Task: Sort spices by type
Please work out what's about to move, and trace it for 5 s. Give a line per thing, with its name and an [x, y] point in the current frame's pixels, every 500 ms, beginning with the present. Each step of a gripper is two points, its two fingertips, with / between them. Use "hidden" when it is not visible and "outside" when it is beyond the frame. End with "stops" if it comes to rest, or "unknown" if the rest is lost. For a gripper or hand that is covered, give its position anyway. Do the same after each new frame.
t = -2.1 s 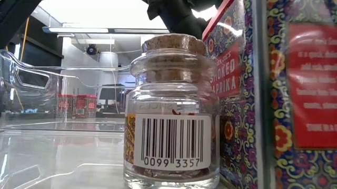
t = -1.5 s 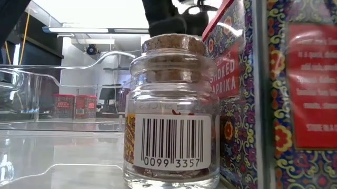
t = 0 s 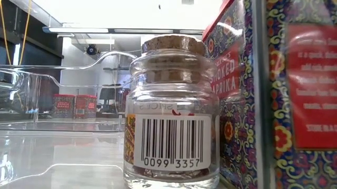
robot's right gripper: outside outside [328, 9]/[326, 21] outside outside outside outside outside outside [168, 20]/[178, 32] [166, 27]/[173, 40]

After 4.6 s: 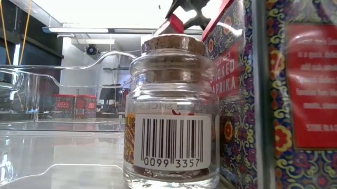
red-lidded smoked paprika tin: [168, 29] [167, 33] [161, 30] [157, 21] hidden hidden hidden hidden hidden hidden hidden
robot's left gripper: outside [141, 6]/[141, 8] [153, 16]/[150, 28] [146, 5]/[145, 17] [111, 13]/[114, 14] [109, 11]/[113, 12] stops
robot's right gripper: [165, 24]/[175, 37] [167, 29]/[173, 41] [163, 23]/[167, 35] [160, 15]/[164, 27] [205, 53]/[213, 61] [256, 82]/[264, 85] [275, 103]/[286, 105] [263, 91]/[271, 92] [274, 95]/[285, 97] [273, 109]/[280, 109] [286, 100]/[289, 100]

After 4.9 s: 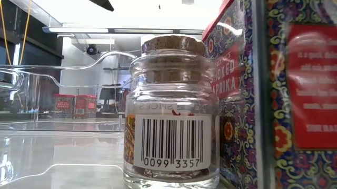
robot's right gripper: [286, 110]/[290, 109] [208, 50]/[214, 54] [183, 83]/[185, 84] [183, 96]/[185, 95] [184, 87]/[187, 87] [164, 93]/[165, 93] [166, 99]/[166, 99] [176, 101]/[176, 101] [175, 96]/[175, 96] [169, 98]/[169, 98] [170, 100]/[170, 100]

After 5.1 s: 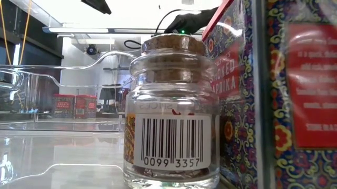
robot's right gripper: [171, 102]/[171, 102] [175, 104]/[175, 104] [173, 95]/[173, 95] [198, 73]/[198, 73] [227, 80]/[227, 80] [256, 85]/[256, 85] [254, 93]/[273, 97] [262, 98]/[283, 101] [262, 113]/[284, 114] [266, 112]/[280, 113] [228, 59]/[237, 64]

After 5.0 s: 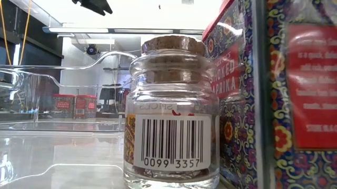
robot's right gripper: [228, 59]/[237, 64] [187, 55]/[192, 61] [181, 90]/[183, 91] [184, 96]/[186, 97] [185, 96]/[188, 97] [188, 97]/[190, 97] [190, 97]/[192, 98] [191, 92]/[194, 94] [186, 92]/[190, 95] [191, 107]/[191, 107] [188, 107]/[188, 107]

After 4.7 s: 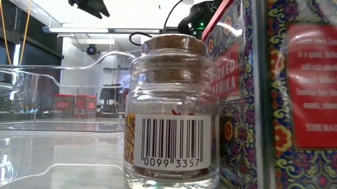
robot's left gripper: [103, 19]/[109, 17] [103, 19]/[109, 17] [102, 22]/[108, 20] [94, 77]/[103, 78] [88, 89]/[99, 90] [84, 94]/[95, 94] [86, 94]/[98, 94] [85, 94]/[100, 94] [84, 96]/[100, 96] [83, 101]/[98, 103] [85, 101]/[93, 102]
robot's right gripper: [186, 107]/[186, 107] [188, 107]/[188, 107] [184, 84]/[184, 84] [180, 60]/[180, 60] [180, 61]/[180, 61] [179, 60]/[179, 60] stops

